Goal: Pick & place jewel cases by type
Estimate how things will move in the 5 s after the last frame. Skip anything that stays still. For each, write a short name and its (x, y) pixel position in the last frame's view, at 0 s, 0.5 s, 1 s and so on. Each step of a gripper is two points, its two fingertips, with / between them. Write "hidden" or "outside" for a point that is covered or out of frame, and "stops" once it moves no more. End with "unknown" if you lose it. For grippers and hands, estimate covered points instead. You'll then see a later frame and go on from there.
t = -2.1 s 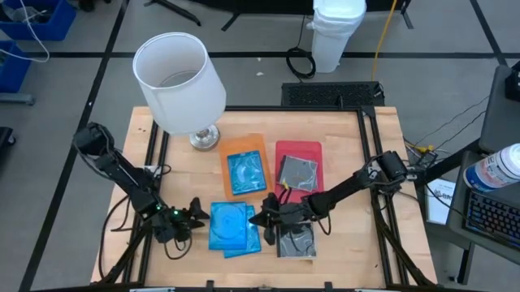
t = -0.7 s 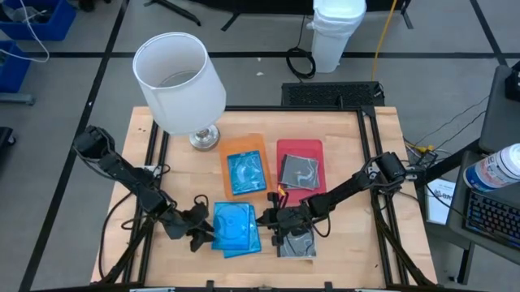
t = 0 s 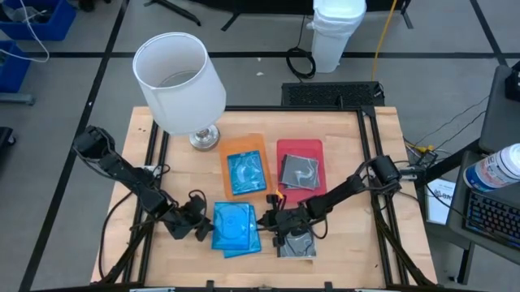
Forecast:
robot's right gripper: (256, 222)/(256, 222) (253, 222)/(253, 222) (252, 219)/(252, 219) (251, 217)/(251, 217) (244, 223)/(244, 223) stops

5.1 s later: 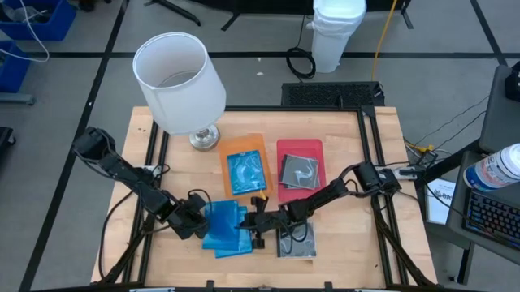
blue jewel case: (221, 225) (223, 225) (224, 225) (224, 225) (223, 225) (221, 226) (216, 232) (217, 233) (217, 236) (219, 237) (223, 234)
robot's left gripper: (204, 218)/(210, 225) (205, 221)/(211, 228) (205, 221)/(211, 228) (205, 221)/(210, 229) (201, 209)/(205, 217) (201, 200)/(206, 208) (195, 209)/(198, 217) (202, 226)/(204, 230) (208, 228)/(208, 230) (206, 237)/(205, 237) (210, 230)/(210, 231)
robot's right gripper: (242, 224)/(242, 224) (242, 222)/(242, 222) (239, 227)/(239, 227) (243, 222)/(243, 222) (247, 223)/(247, 223) (249, 224)/(249, 224) (247, 223)/(247, 223) (247, 223)/(247, 223) (245, 223)/(245, 223) (247, 227)/(247, 225) (254, 240)/(252, 226)

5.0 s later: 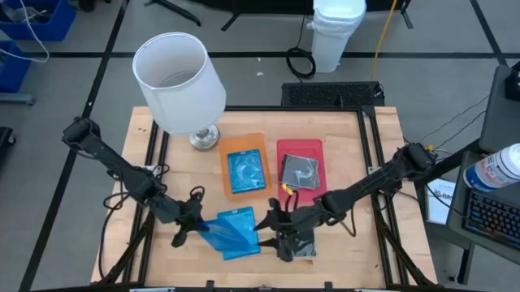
blue jewel case: (223, 234) (228, 224) (231, 217) (235, 218) (235, 217) (235, 212) (237, 199) (240, 171) (242, 153) (240, 158) (241, 162)
robot's left gripper: (210, 230)/(210, 231) (214, 219)/(214, 220) (219, 214)/(218, 215) (224, 215)/(224, 216) (225, 214)/(225, 215) (223, 210)/(221, 216) (204, 208)/(201, 220) (209, 241)/(208, 245) (204, 249)/(204, 249) stops
robot's right gripper: (254, 240)/(252, 226) (250, 231)/(250, 217) (244, 217)/(245, 204) (243, 218)/(243, 205) (241, 217)/(241, 212) (241, 213)/(241, 212) (250, 199)/(250, 198) (248, 165)/(249, 164) (247, 153)/(247, 152) (245, 155)/(246, 155) (243, 162)/(246, 160)

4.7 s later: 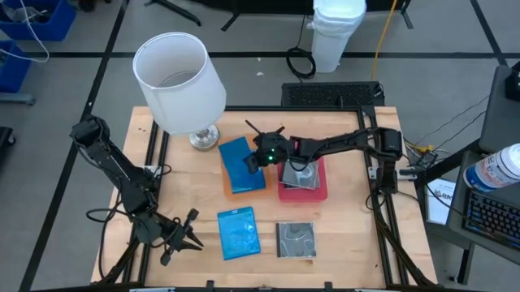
blue jewel case: (240, 160) (242, 164) (244, 168) stops
robot's left gripper: (204, 248)/(203, 251) (204, 248)/(203, 251) (204, 248)/(203, 251) (204, 248)/(203, 251) (205, 247)/(204, 249) (218, 237)/(217, 240) (229, 233)/(229, 236) (236, 237)/(234, 249) (232, 225)/(231, 238) (215, 217)/(217, 229) (218, 221)/(217, 233)
robot's right gripper: (243, 158)/(244, 158) (242, 164)/(247, 160) (245, 167)/(251, 160) (252, 169)/(258, 159) (258, 183)/(260, 173) (275, 229)/(274, 228) (289, 247)/(289, 247) (287, 257)/(287, 257) (268, 257)/(268, 257) (261, 252)/(261, 252) (262, 249)/(262, 249)

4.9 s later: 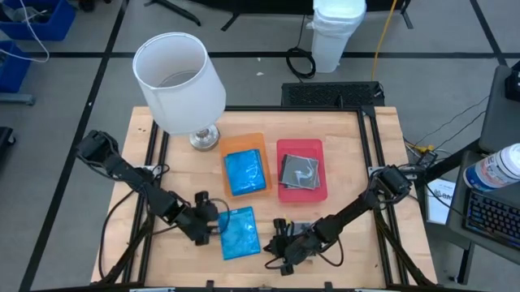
gray clear jewel case: (296, 240) (296, 240) (296, 240) (296, 240) (296, 240) (295, 240) (294, 239) (294, 239) (295, 239) (286, 235) (284, 234)
robot's left gripper: (219, 215)/(219, 227) (223, 232)/(221, 245) (259, 242)/(256, 256) (279, 232)/(278, 245) (280, 236)/(277, 249) (276, 236)/(273, 249) (276, 245)/(273, 258) (276, 245)/(272, 258) (278, 249)/(273, 260) (280, 243)/(274, 253) (279, 239)/(275, 250)
robot's right gripper: (263, 250)/(263, 250) (264, 250)/(264, 250) (292, 239)/(292, 239) (314, 261)/(314, 261) (320, 260)/(320, 260) (314, 243)/(314, 243) (311, 226)/(311, 226) (316, 233)/(316, 233) (319, 236)/(319, 236) (308, 242)/(308, 242) (304, 255)/(304, 255)

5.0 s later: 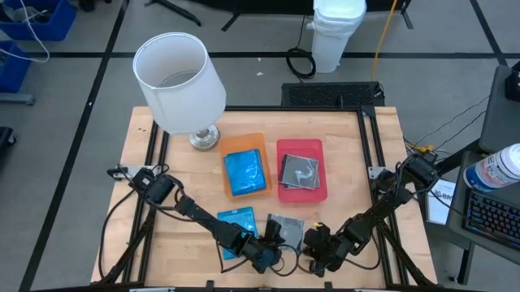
blue jewel case: (238, 233) (238, 233) (238, 233) (236, 229) (230, 225) stops
gray clear jewel case: (284, 234) (285, 233) (285, 233) (284, 233) (272, 233) (276, 237) (280, 241) (281, 243) stops
robot's left gripper: (279, 239)/(275, 250) (279, 241)/(274, 252) (270, 244)/(264, 254) (267, 235)/(261, 244) (269, 234)/(263, 243) (272, 246)/(267, 254) (270, 254)/(268, 258) (272, 260)/(268, 264) (263, 215)/(262, 219) (261, 221)/(260, 221) (259, 234)/(258, 234)
robot's right gripper: (304, 255)/(304, 255) (301, 237)/(301, 237) (303, 219)/(303, 219) (302, 220)/(302, 220) (296, 231)/(296, 231) (297, 239)/(297, 239) (306, 251)/(306, 251) (308, 253)/(308, 253) (310, 255)/(310, 255) (301, 263)/(301, 263) (298, 256)/(298, 256)

